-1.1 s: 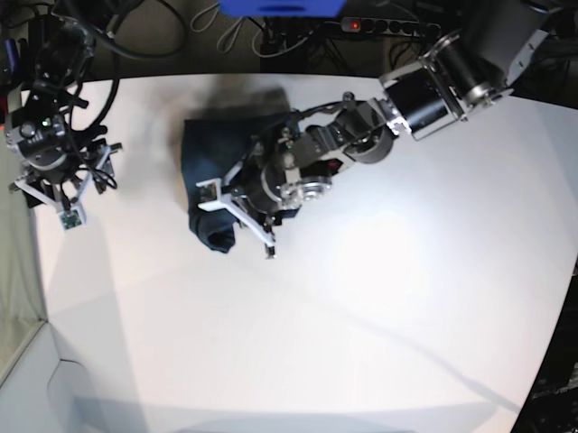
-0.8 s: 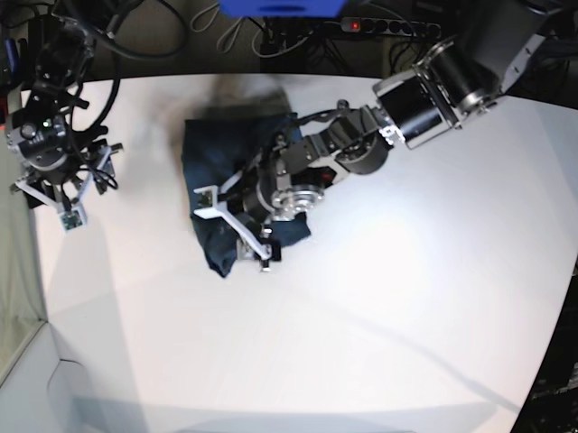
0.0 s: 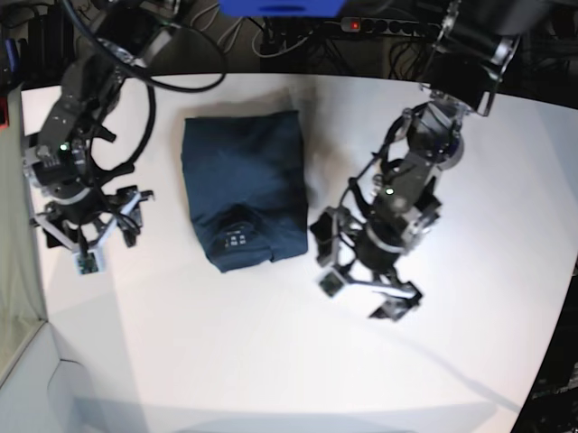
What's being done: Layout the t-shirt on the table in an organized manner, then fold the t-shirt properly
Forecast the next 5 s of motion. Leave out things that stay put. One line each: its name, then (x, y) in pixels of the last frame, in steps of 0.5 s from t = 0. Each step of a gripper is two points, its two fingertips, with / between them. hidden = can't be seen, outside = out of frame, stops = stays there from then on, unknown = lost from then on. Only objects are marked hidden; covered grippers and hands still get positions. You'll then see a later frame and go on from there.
dark blue t-shirt: (245, 188) (250, 182) (247, 179) (239, 179) stops
robot's left gripper: (364, 312)/(324, 264) (474, 245)/(426, 213) (489, 233)/(439, 204) (488, 216)/(440, 187) (487, 212)/(439, 183) (478, 178)/(427, 149) (489, 160)/(437, 135) (487, 150)/(436, 125) (430, 88)/(427, 87) (416, 21)/(416, 21) outside
robot's right gripper: (130, 242)/(91, 250) (221, 190)/(211, 194) (218, 175)/(216, 175) (202, 166)/(200, 167) (222, 148)/(221, 149) (165, 151)/(163, 151) (174, 132)/(173, 132) (172, 122)/(170, 122) (74, 98)/(73, 98) (54, 12)/(52, 12) outside

